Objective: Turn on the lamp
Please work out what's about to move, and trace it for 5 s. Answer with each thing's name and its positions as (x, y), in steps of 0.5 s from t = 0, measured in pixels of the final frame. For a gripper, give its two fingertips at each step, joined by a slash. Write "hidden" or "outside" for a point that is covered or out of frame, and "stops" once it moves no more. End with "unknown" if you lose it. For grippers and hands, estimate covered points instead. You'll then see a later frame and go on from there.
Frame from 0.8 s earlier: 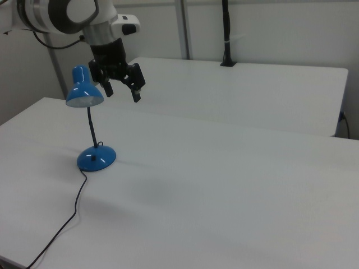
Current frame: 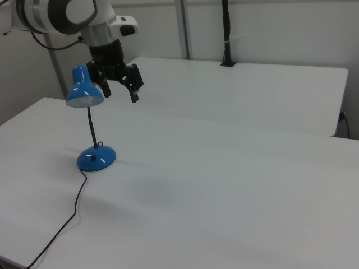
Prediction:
gripper: (135, 101)/(110, 97) (134, 108)/(107, 106) (129, 120)/(99, 121) (116, 142)/(105, 142) (109, 154)/(109, 154) (100, 160)/(99, 160) (96, 160)/(96, 160) (94, 159)/(94, 159) (96, 154)/(95, 154) stops

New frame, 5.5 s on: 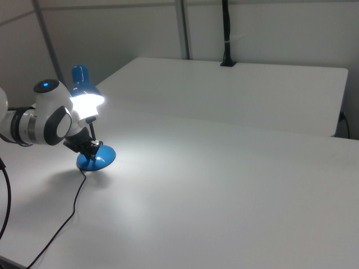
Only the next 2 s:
gripper: (94, 158)/(91, 158) (93, 161)/(72, 158) (102, 157)/(78, 153) (119, 120)/(95, 115) (144, 109)/(120, 103)

